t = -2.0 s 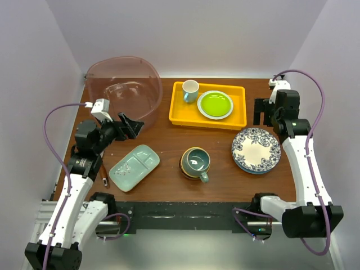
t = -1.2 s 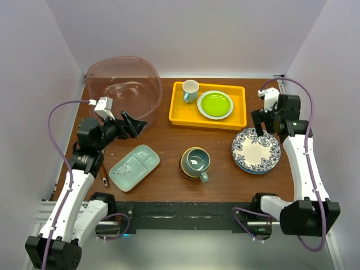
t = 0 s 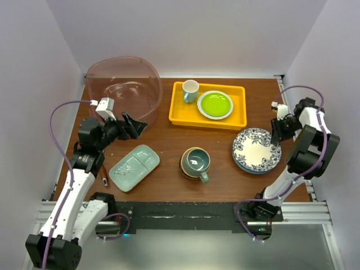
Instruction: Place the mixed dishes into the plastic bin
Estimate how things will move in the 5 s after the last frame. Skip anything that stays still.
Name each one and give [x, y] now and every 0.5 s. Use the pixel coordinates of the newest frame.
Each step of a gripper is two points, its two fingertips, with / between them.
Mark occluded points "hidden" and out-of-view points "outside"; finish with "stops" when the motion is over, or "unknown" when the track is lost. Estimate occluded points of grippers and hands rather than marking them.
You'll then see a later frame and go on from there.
blue floral plate: [256, 150] [259, 147] [259, 145] [259, 142] [260, 140] [260, 137] [258, 137] [256, 137] [254, 138] [252, 139] [251, 135]
robot's left gripper: [131, 123]/[146, 123] [130, 123]/[146, 124] [133, 122]/[147, 124] [137, 119]/[150, 120] [155, 123]/[167, 125] [180, 122]/[191, 125] [199, 122]/[210, 131] [202, 122]/[211, 135] [225, 118]/[232, 133] [230, 114]/[237, 128] [235, 125]/[236, 125]
robot's right gripper: [272, 142]/[276, 141] [278, 136]/[279, 136] [279, 131]/[280, 131] [278, 129]/[279, 129] [278, 127]/[279, 126] [278, 123]/[278, 123] [276, 121]/[277, 121] [273, 121]/[273, 121] [271, 121]/[271, 120] [266, 123]/[267, 122] [264, 118]/[264, 118]

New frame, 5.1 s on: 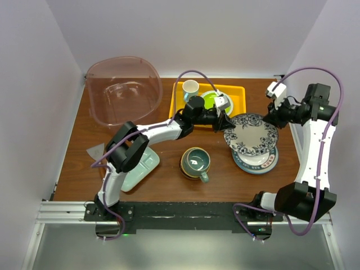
blue floral plate: [251, 134] [239, 117] [194, 90] [158, 81] [129, 85] [122, 87] [123, 90] [125, 94] [129, 94] stops
robot's left gripper: [235, 124]/[235, 125] [221, 110]/[221, 111] [181, 95]/[182, 95] [129, 85]/[129, 84] [113, 95]/[114, 94] [112, 95]/[112, 94] [113, 98]/[113, 98] [115, 103]/[115, 102] [119, 102]/[123, 96] [117, 103]/[126, 88] [115, 105]/[124, 90]
robot's right gripper: [264, 118]/[264, 117] [257, 107]/[269, 98] [251, 106]/[264, 100] [246, 118]/[258, 114] [245, 121]/[258, 117] stops

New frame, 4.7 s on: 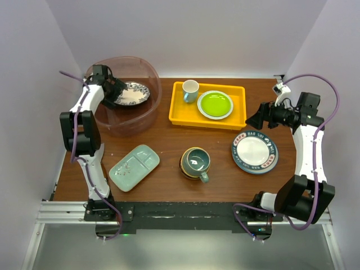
white plate with green lettered rim: [255, 151] [255, 151] [255, 151] [255, 151] [255, 151] [255, 151] [255, 151] [255, 151] [254, 150] [254, 146] [256, 143]
robot's left gripper: [116, 105]/[126, 90] [112, 100]/[121, 84] [109, 94]/[118, 77] [104, 88]/[116, 74] [104, 95]/[119, 86] [118, 98]/[135, 97] [133, 107]/[148, 111] [137, 110]/[150, 114] [140, 112]/[152, 115] [143, 110]/[154, 113] [148, 109]/[157, 112]
robot's right gripper: [246, 121]/[259, 117] [248, 121]/[262, 117] [251, 120]/[266, 114] [253, 121]/[268, 114] [251, 126]/[265, 117] [251, 136]/[264, 126] [258, 144]/[272, 136] [261, 146]/[274, 142] [268, 143]/[271, 142] [271, 136]/[271, 136] [273, 128]/[273, 128]

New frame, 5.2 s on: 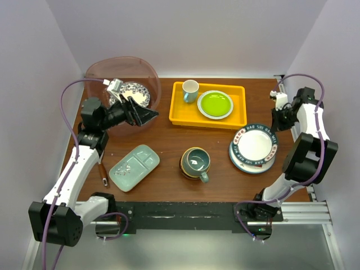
white plate with green lettered rim: [255, 145] [254, 148] [254, 151] [252, 151] [251, 152] [251, 152] [251, 152] [252, 149] [253, 145] [257, 139] [261, 134]
robot's left gripper: [149, 109]/[158, 112] [149, 110]/[158, 113] [151, 112]/[159, 115] [151, 112]/[160, 115] [152, 112]/[161, 115] [153, 113]/[161, 116] [153, 112]/[161, 116] [153, 113]/[162, 116] [155, 113]/[164, 117] [171, 120]/[179, 124] [210, 113]/[219, 122]
robot's right gripper: [271, 131]/[272, 131] [269, 137]/[270, 137] [265, 139]/[267, 138] [262, 141]/[267, 140] [264, 138]/[271, 136] [263, 139]/[268, 137] [263, 141]/[267, 140] [265, 141]/[266, 141] [270, 132]/[270, 132] [274, 127]/[274, 126] [279, 119]/[279, 119]

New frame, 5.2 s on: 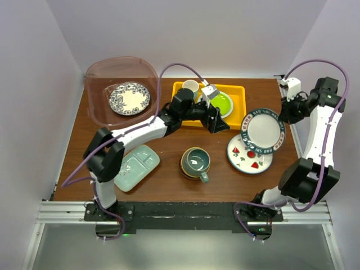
white plate with green lettered rim: [263, 131] [254, 128] [251, 127] [221, 109] [188, 91] [162, 85] [154, 85] [150, 85] stops
robot's left gripper: [220, 114]/[229, 126] [231, 106]/[239, 120] [237, 117]/[237, 117] [209, 89]/[209, 90] [165, 83]/[166, 83] [143, 90]/[143, 90] [135, 93]/[135, 93] [132, 91]/[132, 91] stops
robot's right gripper: [279, 118]/[279, 118] [269, 115]/[269, 114] [265, 112]/[265, 112] [253, 101]/[268, 91] [252, 98]/[269, 93] [246, 104]/[260, 101] [244, 107]/[258, 104] stops

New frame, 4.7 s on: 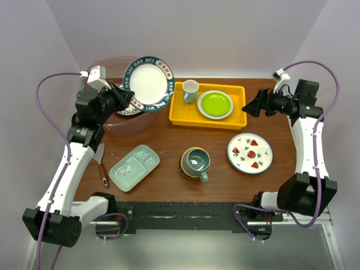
white plate with green lettered rim: [148, 84] [147, 84] [142, 79] [135, 74] [128, 81] [127, 88] [127, 93] [129, 99] stops
robot's left gripper: [132, 92]/[132, 92] [131, 92]/[132, 92] [127, 88]/[127, 88] [121, 84]/[121, 83] [116, 89]/[117, 89] [116, 95]/[117, 95] [117, 100]/[119, 99] [112, 106]/[120, 97] [104, 101]/[117, 87] [100, 97]/[114, 85] [98, 99]/[115, 89]
robot's right gripper: [243, 108]/[256, 105] [243, 108]/[256, 105] [243, 109]/[256, 105] [243, 109]/[256, 105] [243, 109]/[256, 106] [243, 109]/[256, 106] [243, 109]/[256, 106] [243, 109]/[256, 106] [243, 110]/[256, 106] [243, 114]/[256, 109] [244, 120]/[257, 112]

